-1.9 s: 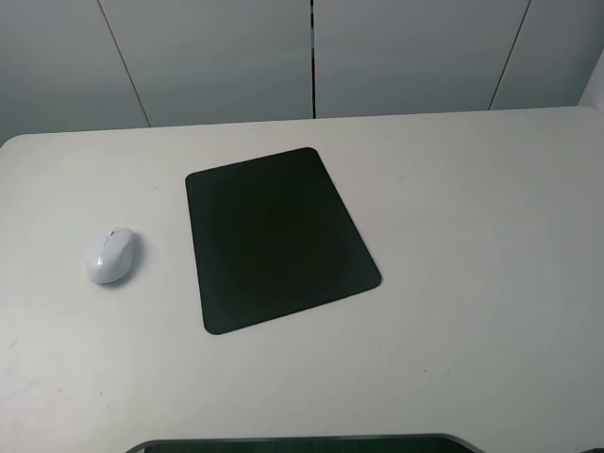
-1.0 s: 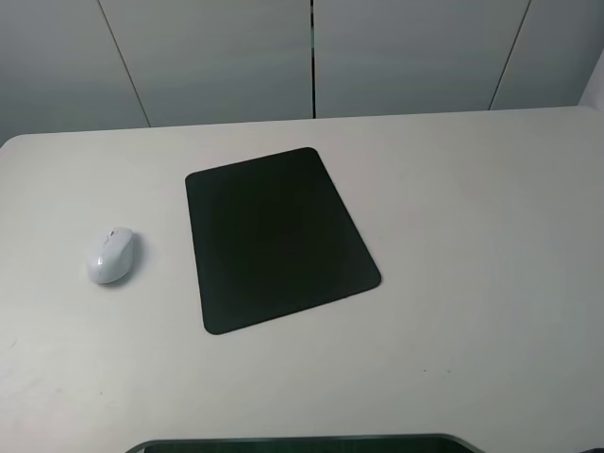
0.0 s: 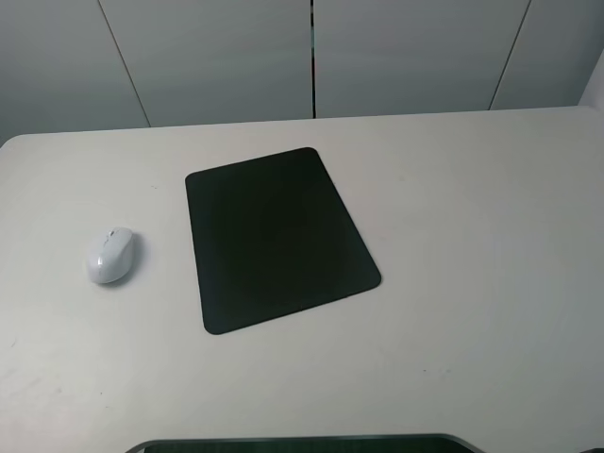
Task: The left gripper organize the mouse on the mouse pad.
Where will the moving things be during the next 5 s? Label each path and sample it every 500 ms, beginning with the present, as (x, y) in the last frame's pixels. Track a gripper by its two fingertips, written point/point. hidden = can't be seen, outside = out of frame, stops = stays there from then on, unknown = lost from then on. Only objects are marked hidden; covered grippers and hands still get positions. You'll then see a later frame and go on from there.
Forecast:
left gripper: outside outside outside outside outside outside outside (1, 229)/(40, 227) (21, 248)/(84, 240) (59, 243)/(113, 233) (76, 238)/(128, 230)

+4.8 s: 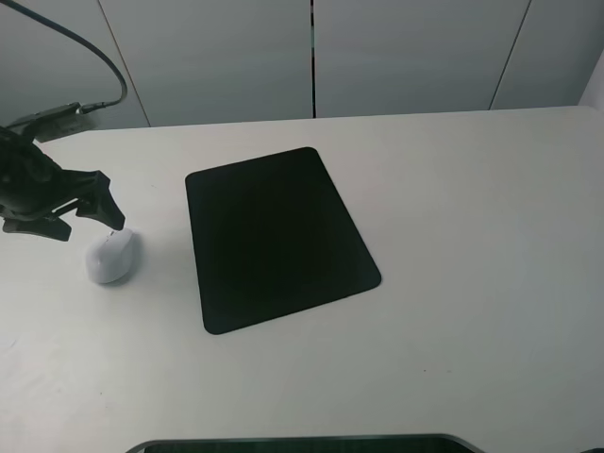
white computer mouse: (111, 256) (111, 256) (111, 256) (111, 256) (111, 256) (109, 257) (109, 258) (120, 238) (151, 202) (207, 183) (248, 192)
left gripper: (68, 237)/(121, 227) (73, 248)/(127, 242) (69, 261)/(126, 258) (79, 263)/(133, 259) (84, 261)/(136, 257) (90, 261)/(131, 259) (90, 261)/(132, 260) (101, 243)/(143, 239) (132, 209)/(174, 201) (187, 188)/(231, 180) (227, 197)/(270, 193)

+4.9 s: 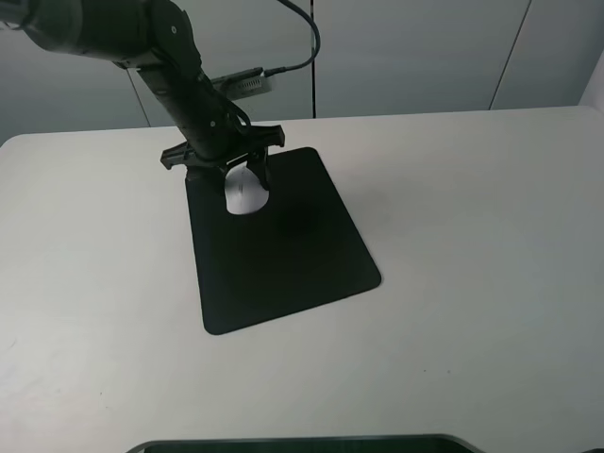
white computer mouse: (246, 188) (254, 203) (267, 210) stops
left gripper: (226, 193)/(268, 190) (233, 210)/(274, 204) (246, 216)/(287, 209) (246, 217)/(288, 210) (243, 214)/(292, 209) (237, 207)/(292, 203) (218, 186)/(276, 186) (161, 134)/(226, 144) (88, 115)/(160, 131) (0, 153)/(57, 168) outside

